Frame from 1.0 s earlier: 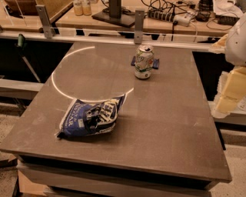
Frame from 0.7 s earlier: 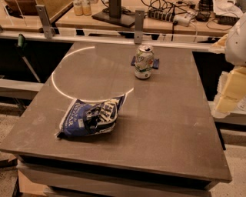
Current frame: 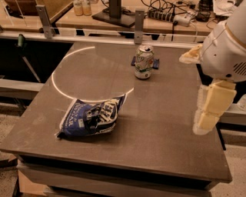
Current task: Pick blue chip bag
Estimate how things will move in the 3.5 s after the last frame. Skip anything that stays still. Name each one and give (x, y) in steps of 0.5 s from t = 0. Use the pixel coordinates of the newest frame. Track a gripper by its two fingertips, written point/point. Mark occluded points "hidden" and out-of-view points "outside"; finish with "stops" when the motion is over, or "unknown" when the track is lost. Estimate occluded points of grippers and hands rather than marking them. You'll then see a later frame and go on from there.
blue chip bag: (92, 117) (92, 117) (92, 117) (92, 117) (92, 117) (94, 117) (101, 110) (107, 105)
robot gripper with yellow fingers: (200, 132)/(180, 60) (162, 147)/(147, 73) (126, 155)/(118, 82) (102, 156)/(99, 89) (91, 150)/(90, 93) (94, 140)/(93, 107) (100, 125)/(98, 107) (105, 116)/(103, 101)

